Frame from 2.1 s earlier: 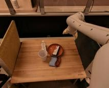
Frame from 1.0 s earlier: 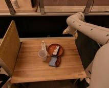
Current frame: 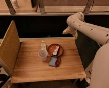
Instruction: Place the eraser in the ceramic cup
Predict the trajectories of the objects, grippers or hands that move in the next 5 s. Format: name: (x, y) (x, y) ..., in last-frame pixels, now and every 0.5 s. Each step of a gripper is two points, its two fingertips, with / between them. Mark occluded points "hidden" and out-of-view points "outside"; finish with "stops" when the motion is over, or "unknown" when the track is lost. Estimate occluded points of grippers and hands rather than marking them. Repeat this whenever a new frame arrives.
robot's right gripper: (64, 35)/(75, 38) (61, 36)/(72, 39) (57, 40)/(68, 42) (52, 41)/(63, 43) (50, 42)/(62, 43) (47, 45)/(58, 45) (49, 43)/(59, 44) (52, 45)/(61, 46) (52, 45)/(61, 47) (51, 46)/(61, 48) (51, 47)/(61, 49)

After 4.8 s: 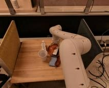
black and white eraser: (56, 51) (56, 51) (55, 50) (54, 50) (54, 47) (54, 43) (51, 42) (48, 44) (46, 47) (44, 48) (42, 48)
robot's right gripper: (51, 47)/(61, 48) (51, 48)/(60, 50) (52, 50)/(59, 51) (54, 50)/(56, 50) (55, 46)/(55, 46) (55, 41)/(55, 41) (51, 39)/(52, 39) (49, 40)/(49, 40) (46, 43)/(46, 43) (42, 44)/(43, 44) (41, 45)/(42, 45)

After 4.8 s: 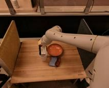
black and white eraser: (43, 48) (41, 48) (39, 48) (37, 44) (40, 41) (43, 42) (44, 44) (43, 47) (41, 48) (40, 46) (43, 45)
robot's right gripper: (41, 45)/(42, 45) (41, 45)/(42, 45) (37, 45)/(38, 45) (36, 40)/(36, 40) (38, 38)/(39, 38) (43, 39)/(43, 39) (43, 42)/(43, 42) (42, 44)/(43, 44) (40, 45)/(40, 45) (39, 43)/(39, 43) (42, 40)/(43, 40)

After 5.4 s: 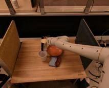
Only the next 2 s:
black and white eraser: (44, 44) (44, 46) (43, 47) stops
robot's right gripper: (43, 41)/(44, 41) (43, 42)/(43, 42) (41, 44)/(42, 44) (38, 44)/(44, 44) (37, 45)/(46, 44)

